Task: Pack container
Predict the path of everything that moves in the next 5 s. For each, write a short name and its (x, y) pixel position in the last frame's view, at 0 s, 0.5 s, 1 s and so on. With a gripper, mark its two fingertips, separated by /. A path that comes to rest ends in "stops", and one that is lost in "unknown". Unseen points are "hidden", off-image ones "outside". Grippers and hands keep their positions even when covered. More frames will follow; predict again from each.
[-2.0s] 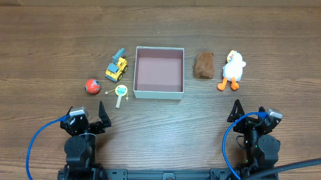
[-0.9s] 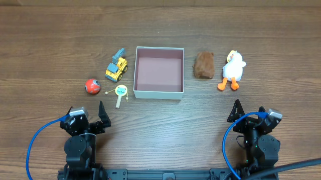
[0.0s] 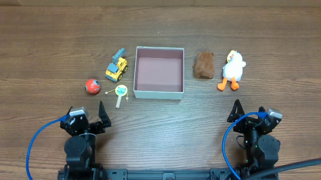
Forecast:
brown plush animal: (204, 65) (204, 65) (204, 65) (204, 65) (204, 65) (204, 65) (204, 65) hidden (152, 64) (146, 67) (150, 73)
robot's left gripper: (74, 107)/(101, 102) (73, 108)/(100, 102) (67, 104)/(95, 98) (72, 88)/(102, 87) (87, 53)/(113, 53) (89, 61)/(114, 61) (91, 65)/(116, 64) (91, 66)/(116, 66) (91, 66)/(116, 66) (92, 68)/(116, 67) (92, 70)/(116, 69)
robot's right gripper: (238, 103)/(261, 109) (238, 103)/(261, 109) (230, 104)/(253, 108) (232, 89)/(257, 95) (226, 57)/(250, 64) (200, 63)/(223, 64) (200, 70)/(212, 70) (212, 52)/(214, 52) (157, 71)/(159, 70) (149, 72)/(152, 71) (152, 72)/(155, 72)

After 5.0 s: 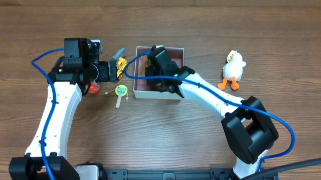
brown plush animal: (150, 73) (148, 61) (149, 68) (149, 72) stops
white plush duck: (233, 70) (233, 70) (233, 70) (233, 70) (233, 70) (232, 71) (212, 60) (172, 68) (171, 71) stops
robot's left gripper: (92, 70)/(116, 69) (92, 70)/(116, 69) (92, 70)/(116, 69) (92, 71)/(116, 70) (92, 71)/(116, 70) (92, 72)/(116, 70) (92, 73)/(116, 70) (92, 74)/(116, 71) (92, 74)/(116, 71) (94, 73)/(118, 70) (93, 50)/(118, 55)
robot's right gripper: (152, 72)/(155, 72) (151, 66)/(154, 65) (140, 68)/(162, 64) (162, 62)/(177, 59) (236, 57)/(255, 65) (232, 73)/(238, 76) (215, 65)/(216, 66) (175, 71)/(176, 71) (167, 71)/(181, 69) (208, 40)/(233, 43) (256, 41)/(278, 55)

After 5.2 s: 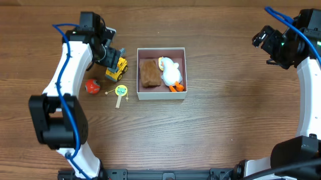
yellow toy excavator: (117, 66) (116, 66) (117, 66) (118, 57) (137, 54) (173, 75) (171, 79) (169, 83) (168, 85) stops
robot's left gripper: (99, 56)/(117, 62) (104, 63)/(119, 70) (108, 64)/(117, 69) (114, 64)/(121, 69) (133, 37)/(140, 44) (166, 69)/(169, 77) (160, 69)/(165, 91) (160, 72)/(166, 85) (174, 76)/(175, 78) (174, 81)/(175, 81) (141, 65)/(151, 72)

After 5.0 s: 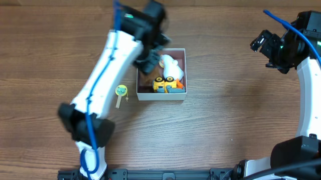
red ball: hidden hidden (92, 86) (92, 86) (108, 63) (126, 58) (137, 74) (146, 88) stops
robot's left gripper: (141, 65)/(151, 72) (69, 82)/(87, 80) (80, 90)/(97, 88) (86, 85)/(99, 83) (96, 64)/(105, 63) (159, 58)/(166, 62) (147, 75)/(158, 81) (145, 74)/(159, 82) (114, 59)/(140, 70) (101, 90)/(124, 92) (108, 89)/(125, 92)

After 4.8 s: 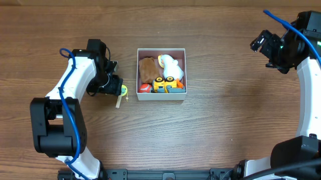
yellow rattle drum: (120, 95) (120, 95) (120, 95) (119, 92) (148, 39) (153, 50) (158, 62) (161, 69) stops
robot's left gripper: (104, 92)/(121, 94) (111, 90)/(126, 95) (115, 99)/(124, 102) (116, 98)/(117, 98) (145, 44)/(149, 46) (162, 69)/(166, 69) (140, 54)/(167, 54) (33, 58)/(65, 43) (39, 58)/(69, 43) stops
robot's right gripper: (252, 48)/(273, 62) (252, 48)/(273, 62) (252, 48)/(273, 62) (252, 48)/(273, 62) (252, 48)/(273, 62) (252, 48)/(273, 62) (252, 48)/(273, 62) (252, 48)/(273, 62) (251, 48)/(273, 62) (269, 40)/(300, 52) (243, 98)/(269, 106)

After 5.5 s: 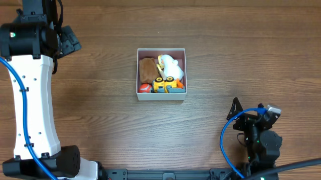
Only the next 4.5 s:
robot's left gripper: (39, 58)/(69, 43) (39, 58)/(69, 43) (39, 58)/(69, 43) (24, 57)/(55, 38) (57, 109)/(81, 95) (67, 118)/(89, 105) stops

